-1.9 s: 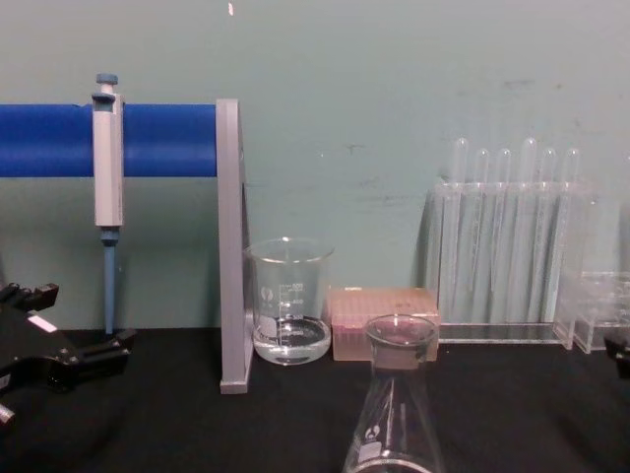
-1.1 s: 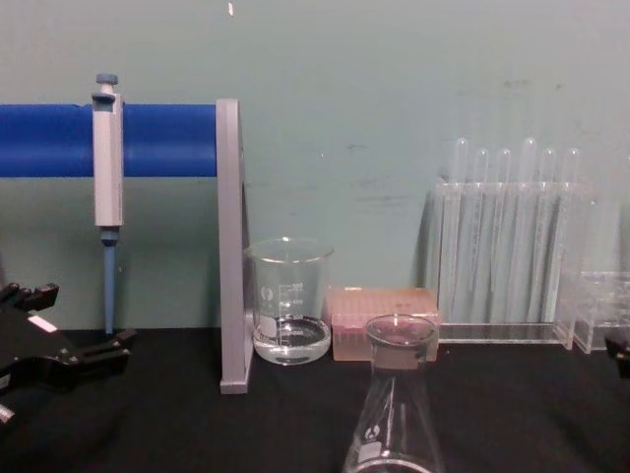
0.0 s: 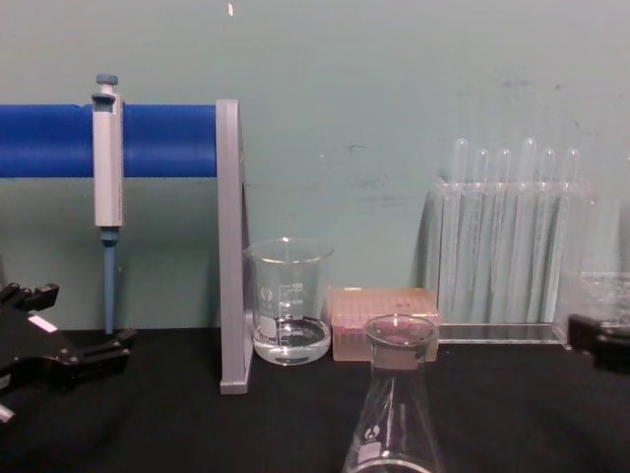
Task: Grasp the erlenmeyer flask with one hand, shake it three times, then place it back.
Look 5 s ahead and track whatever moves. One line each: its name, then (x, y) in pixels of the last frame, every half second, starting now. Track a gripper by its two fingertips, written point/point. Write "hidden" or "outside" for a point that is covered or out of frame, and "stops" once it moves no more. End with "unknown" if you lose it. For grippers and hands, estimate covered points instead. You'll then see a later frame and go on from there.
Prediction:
robot's right gripper: (573, 328)/outside (499, 361)/(557, 312) (450, 401)/(504, 347) (406, 402)/(458, 350) (371, 386)/(422, 338) (355, 378)/(406, 332) (356, 380)/(408, 336) (356, 379)/(408, 335) (358, 376)/(405, 336) (369, 365)/(394, 344) (370, 365)/(394, 344)

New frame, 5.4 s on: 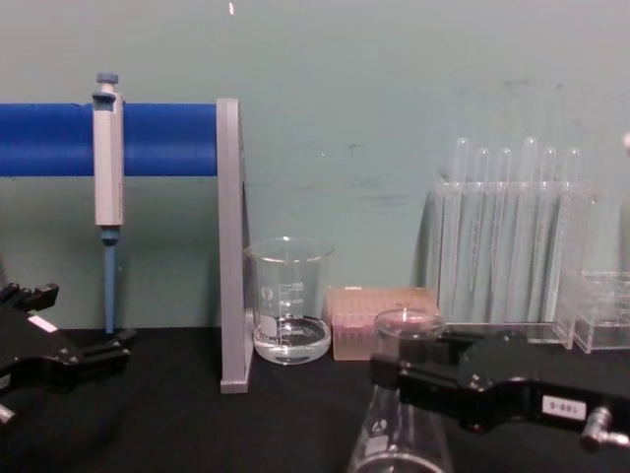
glass erlenmeyer flask: (402, 425) (426, 318) (455, 272) (410, 270) (309, 300) (307, 289) (476, 242) (520, 234) (452, 249) (296, 277) (297, 268)
robot's right gripper: (376, 360)/(400, 340) (415, 238)/(442, 223) (457, 178)/(486, 167) (405, 186)/(433, 173) (271, 217)/(299, 201) (277, 204)/(305, 189) (478, 159)/(507, 150) (566, 152)/(597, 144) (431, 170)/(459, 160) (265, 188)/(294, 174) (253, 182)/(283, 168)

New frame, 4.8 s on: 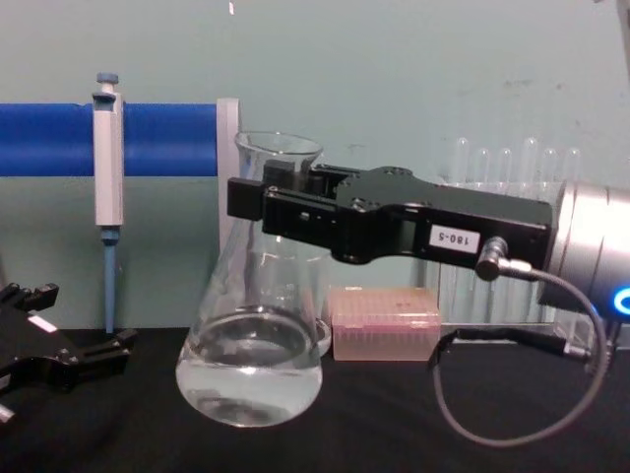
glass erlenmeyer flask: (256, 284) (359, 244) (546, 221) (501, 237) (456, 256) (411, 275) (365, 294) (359, 320) (361, 362) (363, 389) (366, 413)
robot's right gripper: (235, 189)/(265, 174) (349, 159)/(377, 147) (542, 144)/(572, 134) (509, 153)/(538, 143) (372, 198)/(399, 186) (340, 212)/(367, 199) (340, 212)/(366, 199) (339, 235)/(365, 221) (337, 280)/(361, 264) (341, 318)/(364, 301) (340, 343)/(363, 324)

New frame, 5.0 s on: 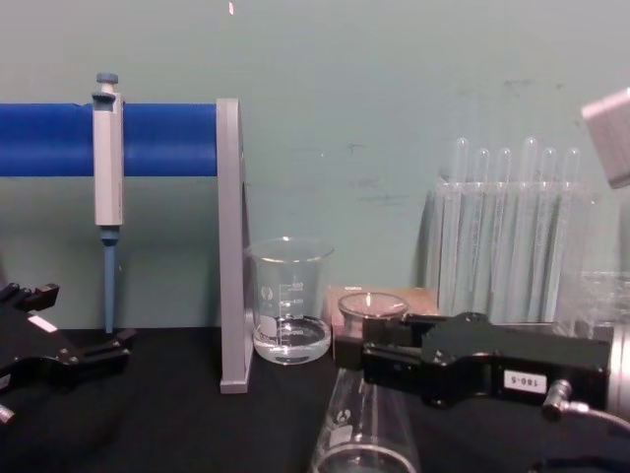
glass erlenmeyer flask: (366, 413) (367, 427) stops
robot's right gripper: (340, 343)/(363, 324) (338, 360)/(361, 341) (337, 363)/(361, 344) (338, 363)/(361, 345) (335, 370)/(364, 346) (325, 378)/(375, 337) (324, 377)/(375, 336) (328, 380)/(378, 339) (379, 420)/(427, 373) (464, 367)/(519, 336) (480, 297)/(550, 277)

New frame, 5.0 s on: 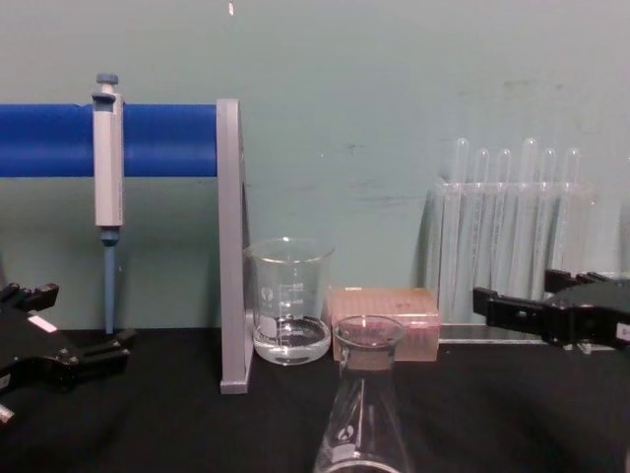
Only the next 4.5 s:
robot's right gripper: (480, 297)/(550, 277) (467, 341)/(539, 318) (473, 351)/(544, 328) stops

